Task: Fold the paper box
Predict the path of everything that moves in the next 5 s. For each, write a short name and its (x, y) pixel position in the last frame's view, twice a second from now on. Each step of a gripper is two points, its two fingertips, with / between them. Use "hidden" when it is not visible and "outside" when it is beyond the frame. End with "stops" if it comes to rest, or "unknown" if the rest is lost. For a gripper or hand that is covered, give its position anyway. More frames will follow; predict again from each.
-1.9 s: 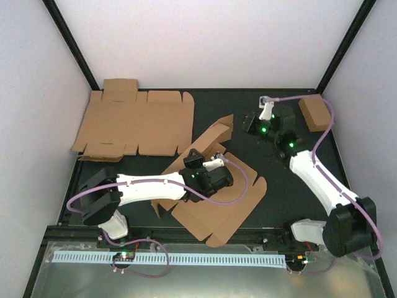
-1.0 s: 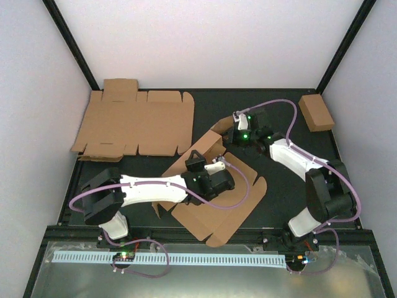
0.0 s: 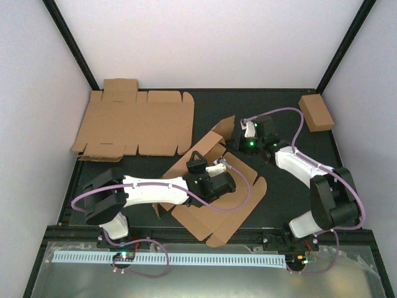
robot's left gripper: (195, 153)/(195, 153) (195, 152)/(195, 153) (195, 153)/(195, 153) (193, 152)/(194, 153) (190, 149)/(190, 150) (186, 146)/(186, 146) (188, 147)/(188, 147) (188, 148)/(188, 148) (190, 149)/(190, 149) stops
robot's right gripper: (226, 143)/(227, 143) (231, 160)/(232, 160) (226, 155)/(226, 155) (221, 148)/(221, 148) (214, 145)/(214, 145) (205, 151)/(205, 151) (206, 152)/(206, 152) (209, 155)/(209, 155) (228, 150)/(228, 150) (231, 141)/(232, 141) (235, 132)/(237, 132)

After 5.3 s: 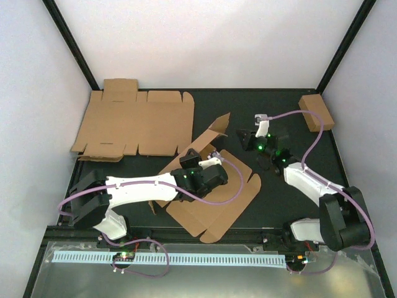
robot's right gripper: (237, 131)/(240, 131) (241, 128)/(248, 128) (254, 100)/(270, 103) (253, 95)/(252, 106) (258, 107)/(269, 115) (245, 126)/(263, 127) (238, 128)/(257, 127) (236, 128)/(254, 127) (228, 130)/(245, 126) (228, 129)/(245, 124) (229, 128)/(247, 122)

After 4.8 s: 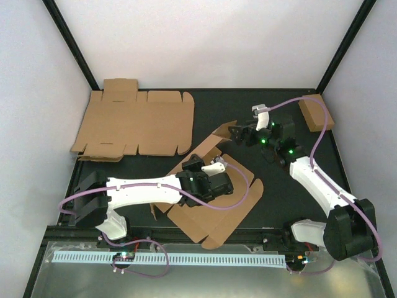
robot's left gripper: (194, 155)/(194, 155) (195, 156)/(195, 156) (197, 157)/(197, 157) (198, 156)/(198, 156) (199, 156)/(199, 156) (200, 157)/(200, 157) (201, 157)/(201, 157) (203, 158)/(203, 158) (202, 159)/(202, 159) (200, 160)/(200, 160) (199, 154)/(199, 154)
robot's right gripper: (229, 128)/(247, 123) (230, 127)/(248, 121) (232, 127)/(250, 122) (232, 128)/(250, 122) (232, 127)/(250, 121) (231, 129)/(248, 122) (229, 130)/(246, 122) (229, 131)/(246, 123) (227, 125)/(244, 114) (242, 123)/(258, 114) (244, 130)/(256, 120)

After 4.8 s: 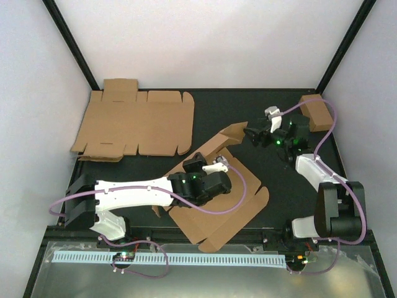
robot's left gripper: (198, 154)/(198, 154) (199, 153)/(199, 153) (198, 151)/(198, 151) (198, 151)/(198, 151) (195, 151)/(195, 152) (195, 151)/(195, 151) stops
robot's right gripper: (244, 130)/(258, 120) (242, 128)/(250, 120) (240, 129)/(243, 125) (240, 129)/(240, 129) (231, 133)/(231, 133) (231, 134)/(231, 134) (229, 131)/(231, 130) (241, 128)/(252, 122) (237, 132)/(247, 120) (235, 125)/(239, 117) (233, 128)/(233, 128)

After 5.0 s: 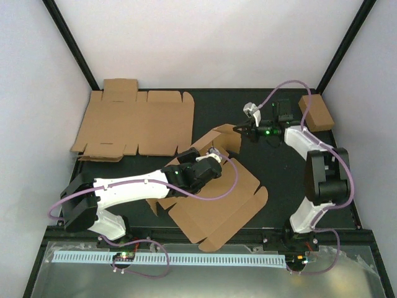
partly folded brown cardboard box: (210, 188) (210, 186) (211, 183) (210, 183) (208, 184) (208, 185) (207, 185) (208, 190) (207, 205) stops
robot's left gripper: (192, 149)/(193, 149) (189, 147)/(189, 147) (186, 138)/(186, 138) (185, 136)/(185, 136) (185, 145)/(185, 145) (186, 146)/(186, 147) (184, 147)/(184, 147) (189, 154)/(189, 154) (196, 160)/(197, 160) (193, 158)/(193, 158) (192, 158)/(193, 158)
robot's right gripper: (234, 129)/(234, 129) (229, 130)/(229, 130) (226, 118)/(226, 118) (219, 109)/(227, 102) (234, 144)/(247, 140) (236, 157)/(236, 157) (237, 163)/(237, 163) (238, 163)/(238, 163) (241, 168)/(241, 168) (245, 156)/(253, 156) (241, 143)/(256, 139)

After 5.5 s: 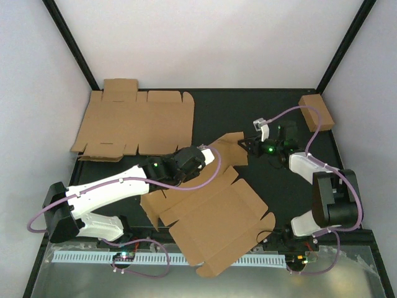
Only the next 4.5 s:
robot's left gripper: (191, 157)/(192, 157) (188, 155)/(188, 155) (187, 153)/(187, 153) (190, 155)/(190, 155) (201, 161)/(201, 161) stops
robot's right gripper: (238, 143)/(241, 141) (235, 146)/(235, 146) (228, 150)/(228, 150) (226, 153)/(226, 153) (227, 162)/(230, 160) (227, 169)/(235, 164) (238, 163)/(250, 158) (241, 163)/(244, 162) (225, 168)/(233, 163) (220, 166)/(229, 158)

